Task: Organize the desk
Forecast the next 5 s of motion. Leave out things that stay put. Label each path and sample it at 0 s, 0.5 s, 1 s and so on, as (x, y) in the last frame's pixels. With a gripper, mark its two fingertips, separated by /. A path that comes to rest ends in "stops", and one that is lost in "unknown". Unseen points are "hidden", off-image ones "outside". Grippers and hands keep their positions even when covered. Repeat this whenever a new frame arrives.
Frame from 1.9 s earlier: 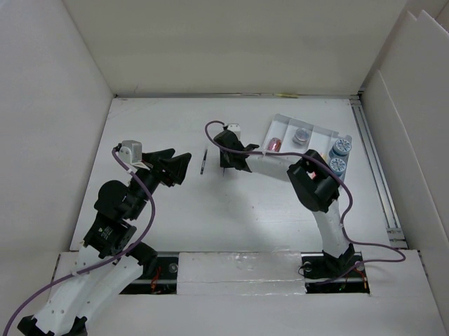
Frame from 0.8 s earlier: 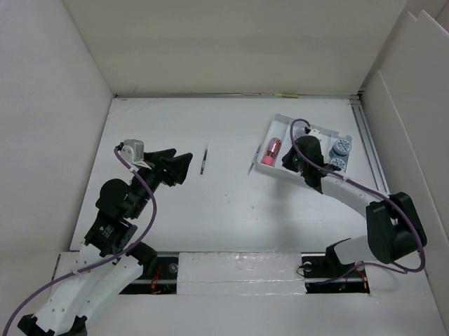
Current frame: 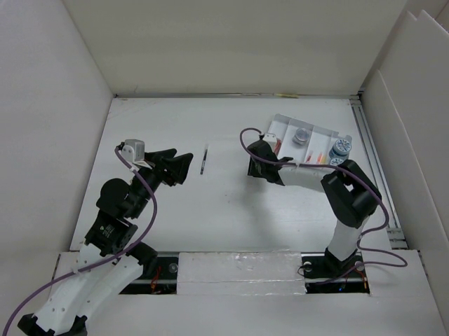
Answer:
robot's left gripper: (176, 149)/(191, 153) (176, 149)/(191, 153) (176, 149)/(191, 153) (175, 149)/(191, 153) (177, 150)/(192, 155) (177, 150)/(192, 155) (182, 150)/(196, 154) (186, 150)/(201, 153) (185, 149)/(200, 153) stops
robot's right gripper: (251, 169)/(258, 170) (249, 167)/(254, 167) (250, 168)/(250, 168) (258, 165)/(258, 165) (297, 168)/(297, 168) (307, 167)/(307, 167) (305, 161)/(307, 163) (296, 157)/(299, 159) (229, 166)/(232, 166) (204, 167)/(219, 164) (207, 165)/(217, 163)

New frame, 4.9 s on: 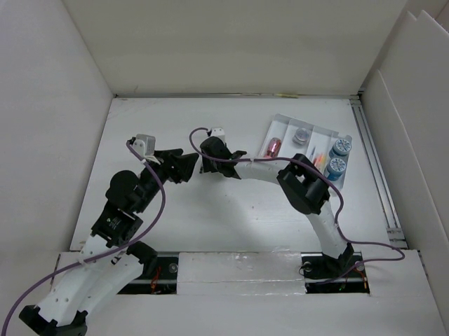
black pen with clear cap: (203, 158) (203, 158) (203, 158) hidden hidden (294, 158) (289, 163) (291, 163) (306, 162) (313, 164) (314, 165)
robot's right gripper: (207, 165)/(217, 163) (213, 167)/(222, 166) (199, 163)/(212, 161) (210, 167)/(210, 167) (250, 157)/(250, 157) (293, 169)/(293, 169) (288, 170)/(288, 170) (289, 169)/(289, 169) (307, 163)/(307, 163) (313, 165)/(317, 169) (290, 149)/(301, 153)

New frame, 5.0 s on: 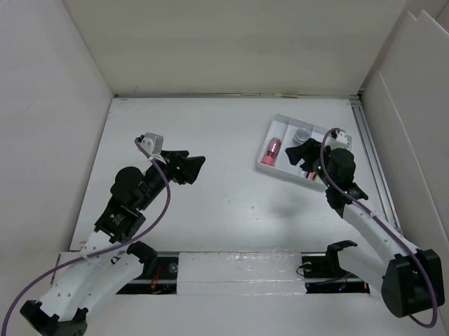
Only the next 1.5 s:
robot's right gripper: (286, 149)/(300, 153) (229, 182)/(241, 170) (222, 217)/(223, 191) (213, 223)/(217, 197)

